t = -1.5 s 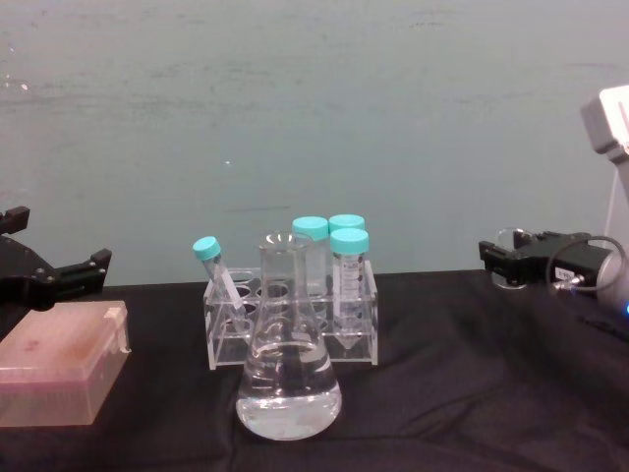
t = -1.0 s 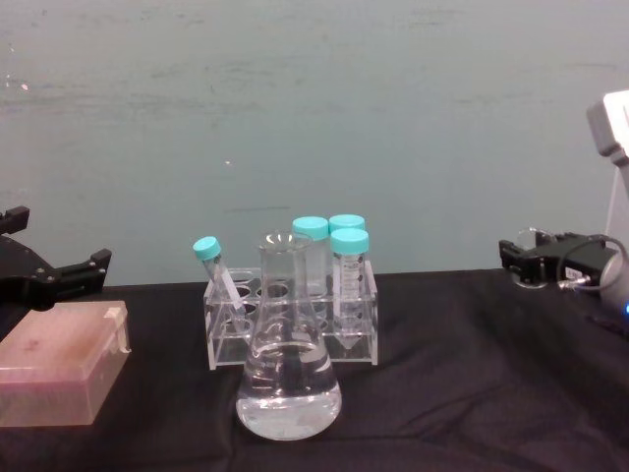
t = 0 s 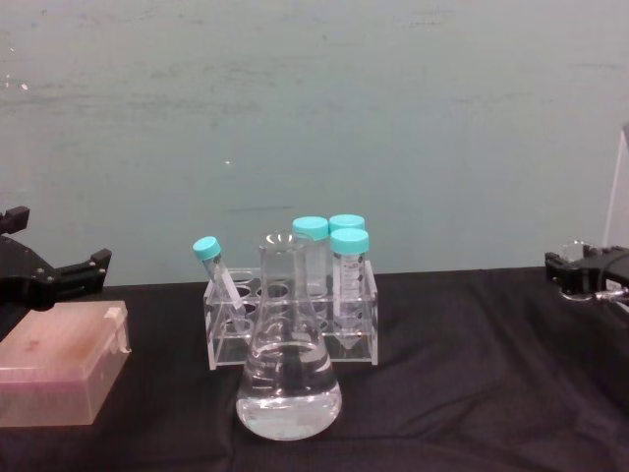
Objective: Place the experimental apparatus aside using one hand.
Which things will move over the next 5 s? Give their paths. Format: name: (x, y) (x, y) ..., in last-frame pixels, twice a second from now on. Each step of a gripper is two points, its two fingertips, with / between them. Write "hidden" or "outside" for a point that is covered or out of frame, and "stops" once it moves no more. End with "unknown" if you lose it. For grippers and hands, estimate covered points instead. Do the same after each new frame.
small glass beaker: (578, 271) (578, 273) (579, 275) (579, 275) (579, 275) (580, 277) (582, 285) (584, 293) stops
robot's right gripper: (553, 259)/(585, 251) (561, 262)/(592, 254) (554, 264)/(585, 256) (554, 262)/(585, 255) (554, 262)/(585, 255) (554, 263)/(585, 255) (541, 266)/(599, 252) (538, 267)/(603, 251) (530, 244)/(596, 222) (494, 222)/(558, 192) (440, 231)/(495, 193)

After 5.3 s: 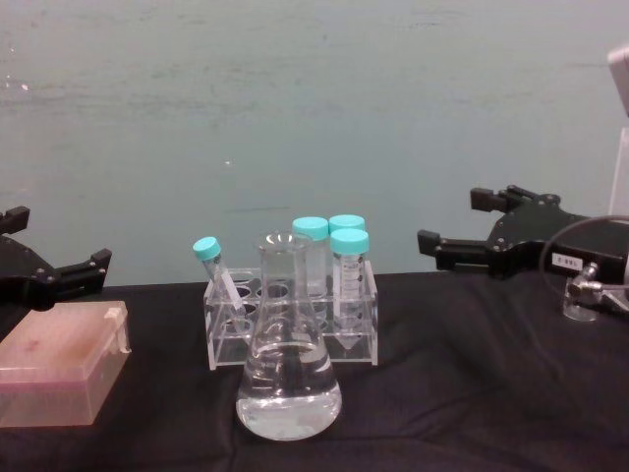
robot's right gripper: (424, 238)/(475, 196) (392, 258)/(435, 216) (367, 264)/(403, 218) (345, 272)/(376, 225) (325, 272)/(354, 226) (301, 281)/(330, 235) (280, 285)/(310, 238) (264, 287)/(295, 241) (250, 293)/(281, 245) (245, 296)/(276, 249) (245, 295)/(277, 248)

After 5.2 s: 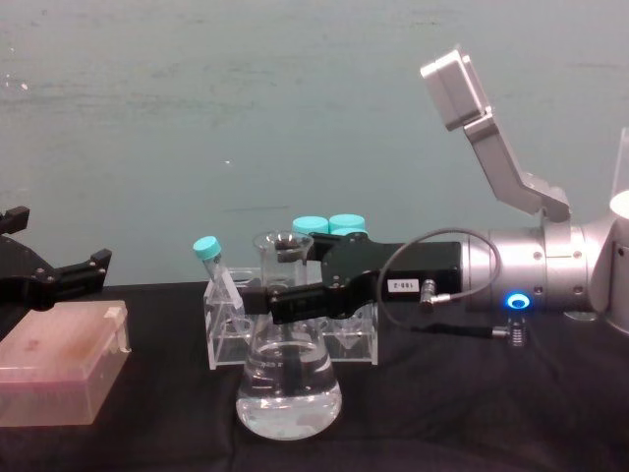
conical flask with clear liquid: (288, 343) (288, 343) (289, 342) (292, 342) (307, 329) (348, 316) (393, 303) (452, 289) (508, 279) (550, 277) (576, 277)
robot's right gripper: (245, 295)/(277, 248) (248, 289)/(272, 254) (253, 281)/(268, 260) (258, 283)/(272, 260) (273, 269)/(288, 247) (310, 252)/(325, 231) (360, 240)/(376, 219) (424, 224)/(443, 207) (482, 213)/(508, 199) (531, 216)/(561, 205) (555, 214)/(587, 204)

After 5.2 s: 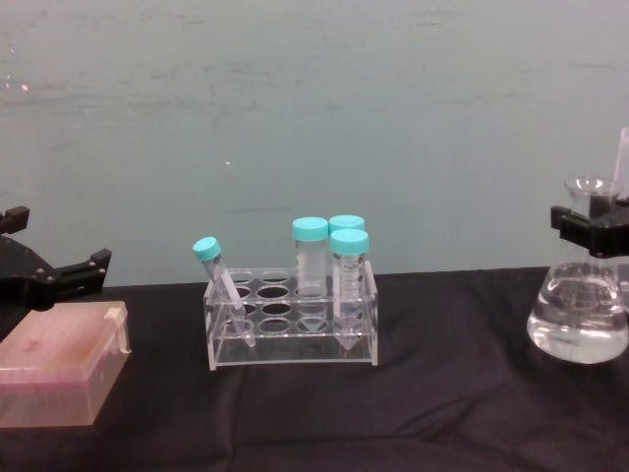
conical flask with clear liquid: (583, 276) (599, 280) (608, 277) (608, 279) stops
robot's right gripper: (560, 215)/(592, 205) (575, 220)/(608, 210) (585, 218)/(618, 208) (586, 220)/(618, 210) (582, 223)/(614, 213) (579, 224)/(610, 215) (579, 225)/(610, 215) (574, 228)/(612, 216) (561, 232)/(627, 212) (564, 223)/outside (567, 189)/outside

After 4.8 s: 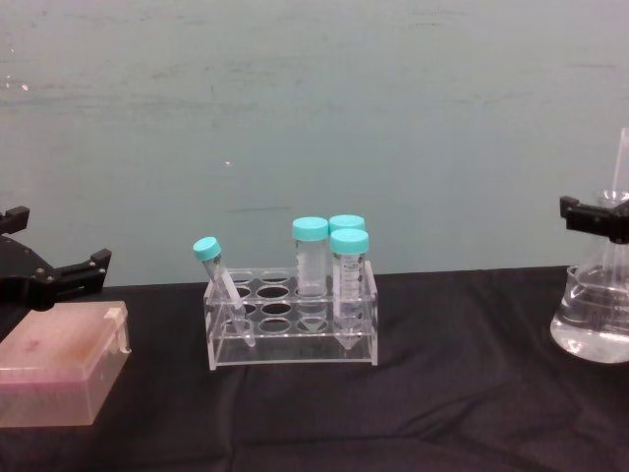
robot's right gripper: (567, 205)/outside (554, 160)/(626, 128) (522, 172)/(591, 132) (531, 250)/(595, 203) (548, 276)/(612, 231) stops

